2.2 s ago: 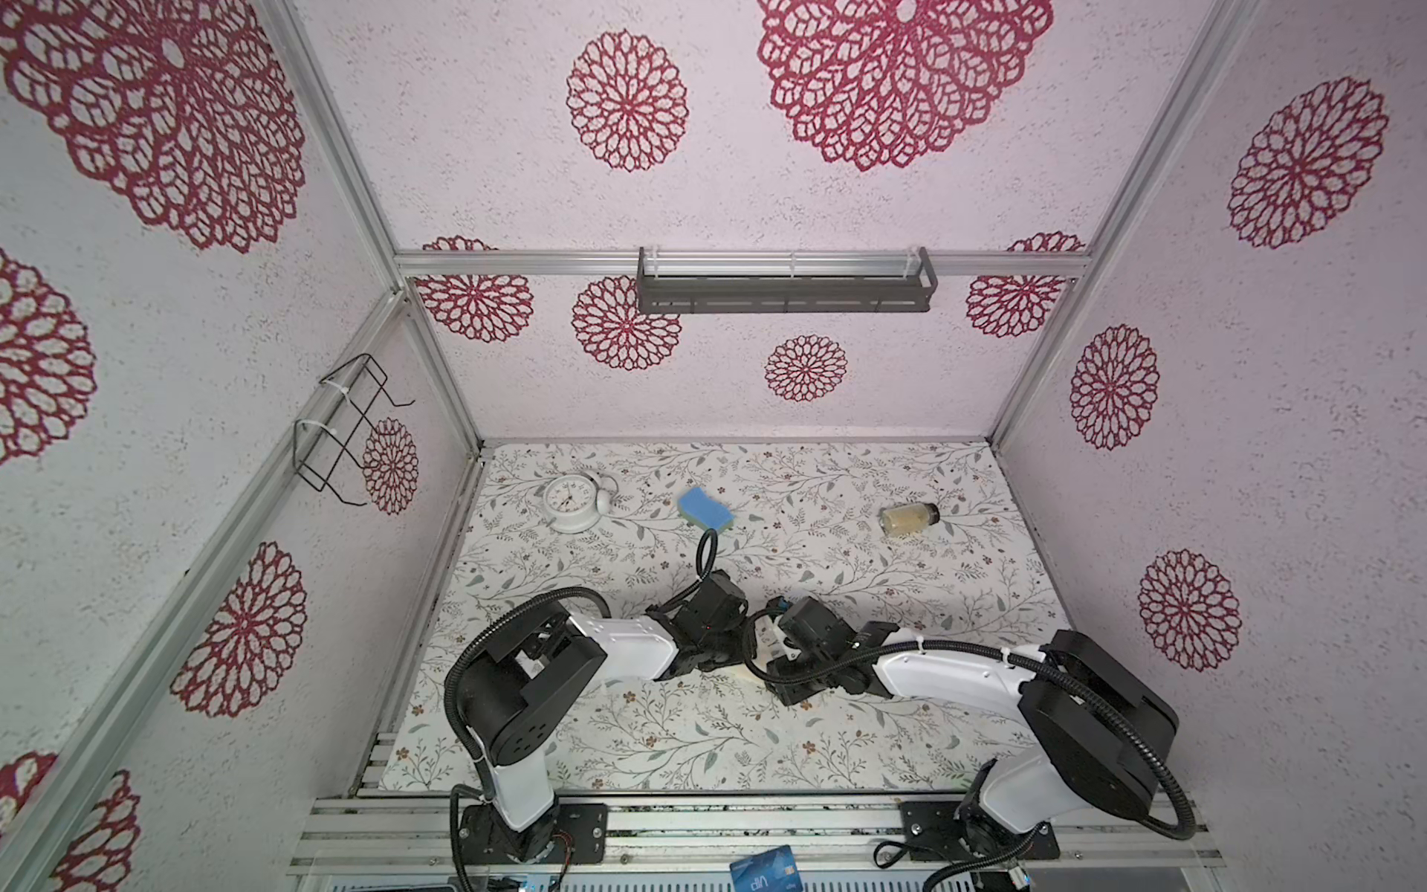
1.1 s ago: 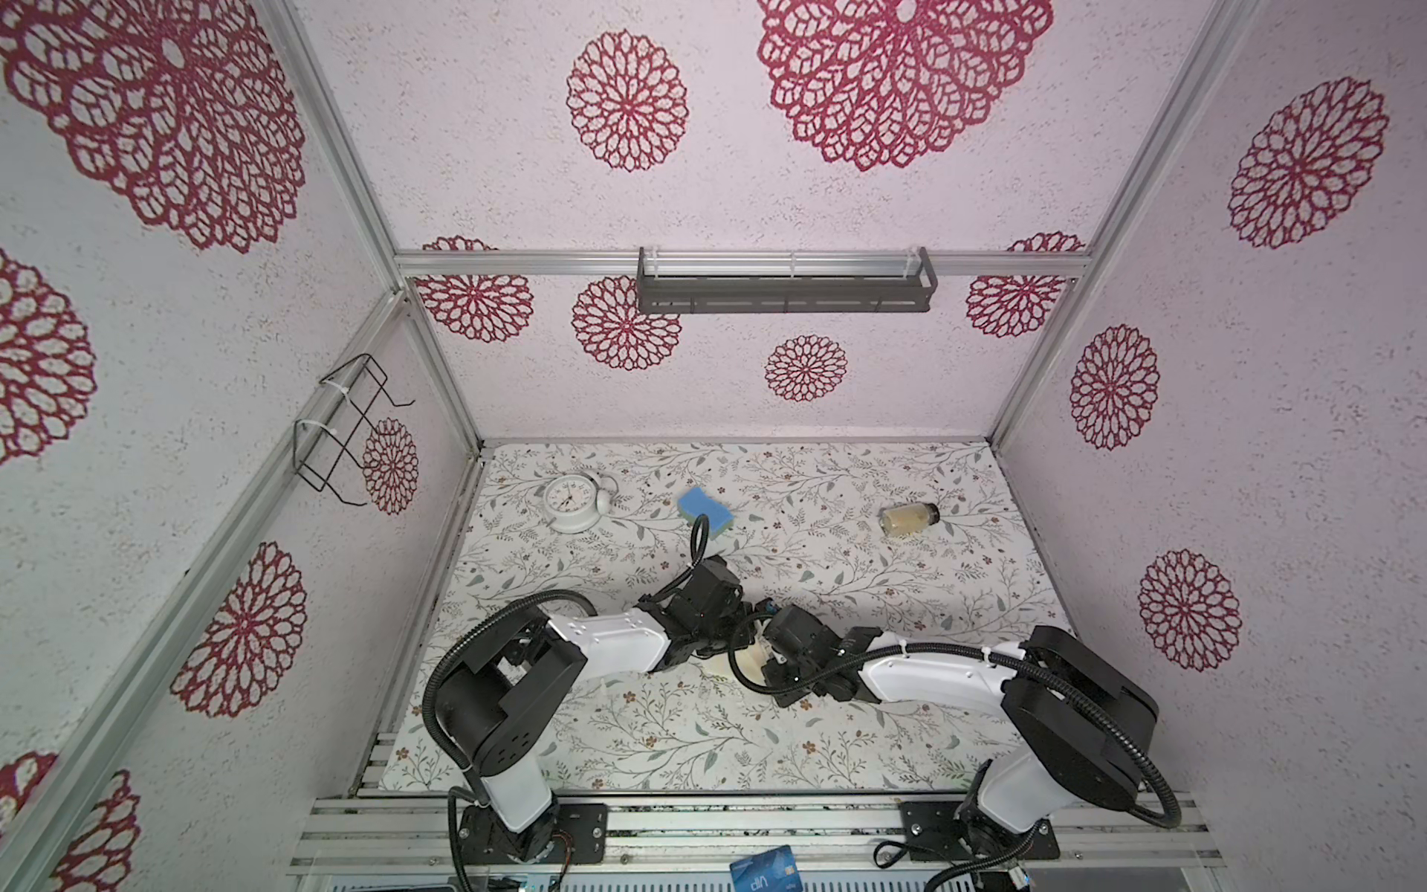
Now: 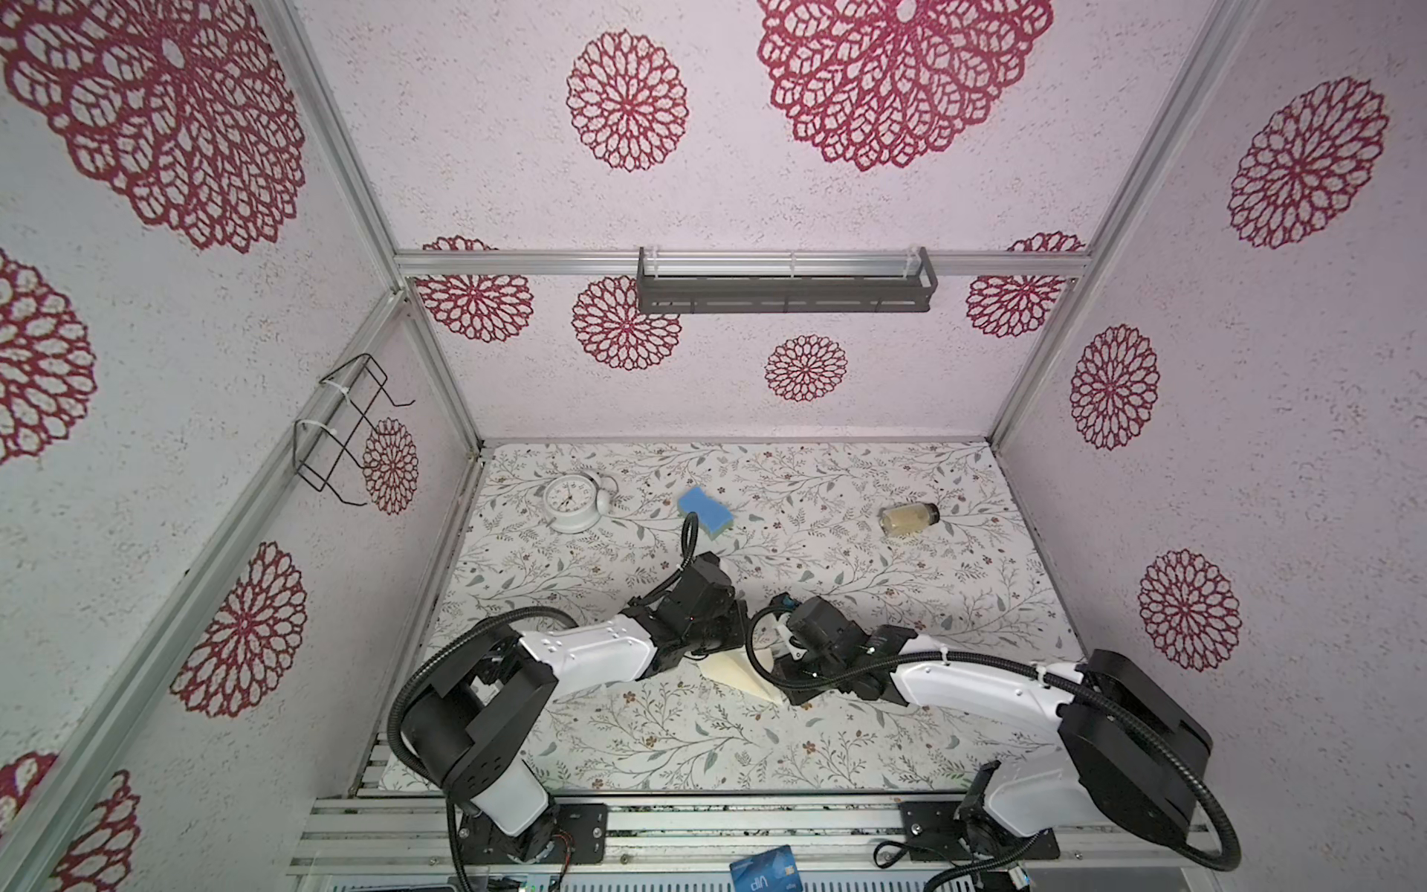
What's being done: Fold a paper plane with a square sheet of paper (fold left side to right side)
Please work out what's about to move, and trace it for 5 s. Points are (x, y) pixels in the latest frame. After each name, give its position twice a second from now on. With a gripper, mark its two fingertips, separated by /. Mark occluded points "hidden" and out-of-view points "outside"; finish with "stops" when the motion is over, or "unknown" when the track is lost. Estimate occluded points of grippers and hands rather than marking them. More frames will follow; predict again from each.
left gripper: (745, 633)/(738, 644) (726, 627)/(719, 641) (708, 620)/(701, 637) (701, 618)/(695, 636) (704, 618)/(697, 636) (705, 618)/(698, 636) (715, 635)/(709, 649) (736, 642)/(729, 653) (753, 636)/(746, 647) stops

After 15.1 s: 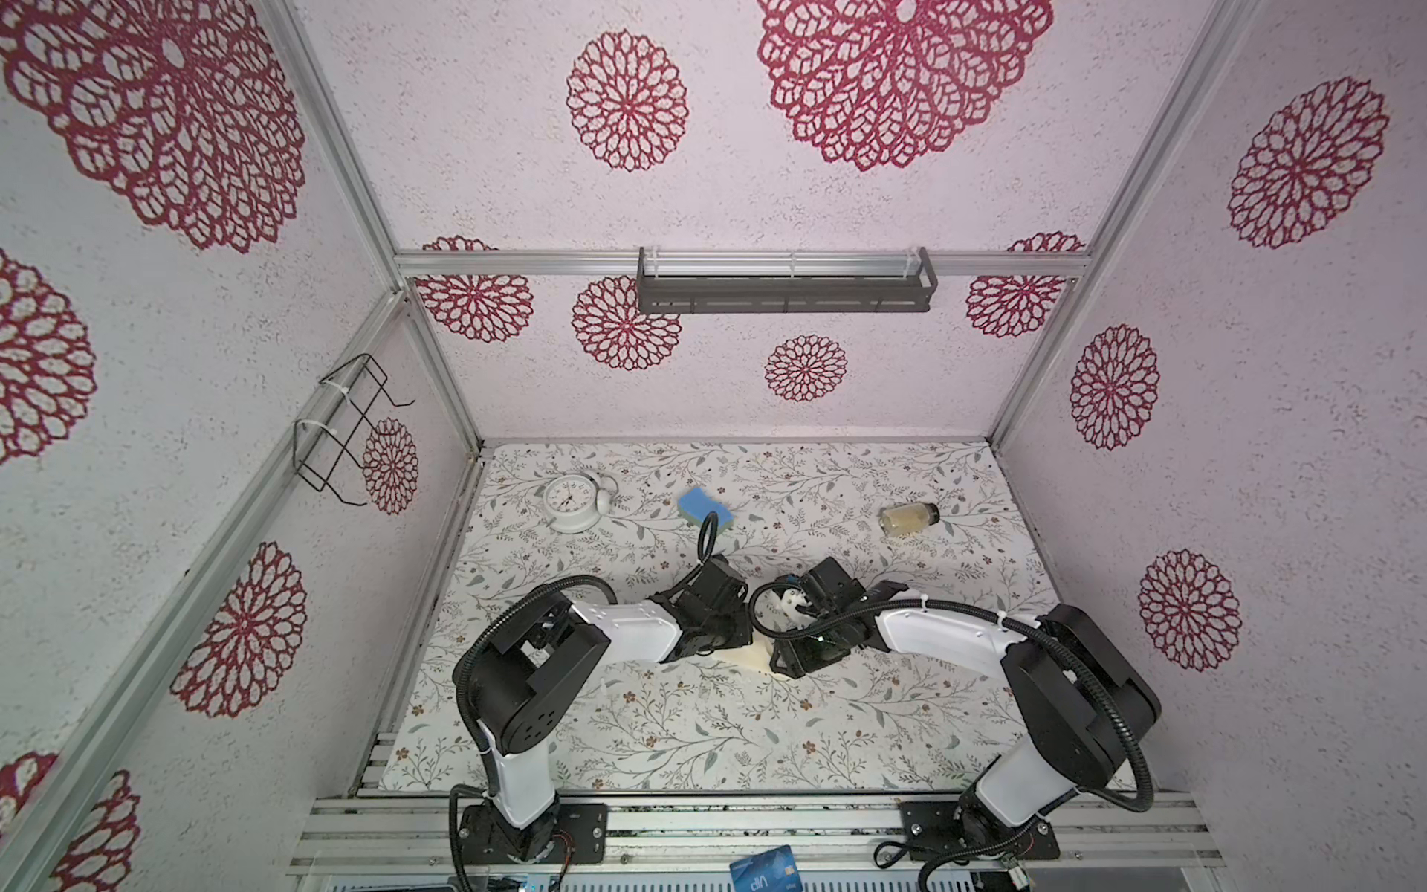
left gripper: (749, 636)/(742, 647) (749, 636)/(742, 647) (749, 636)/(742, 647) (742, 642)/(736, 653) (748, 656)/(741, 667) (773, 658)/(766, 669) (769, 656)/(763, 669) stops

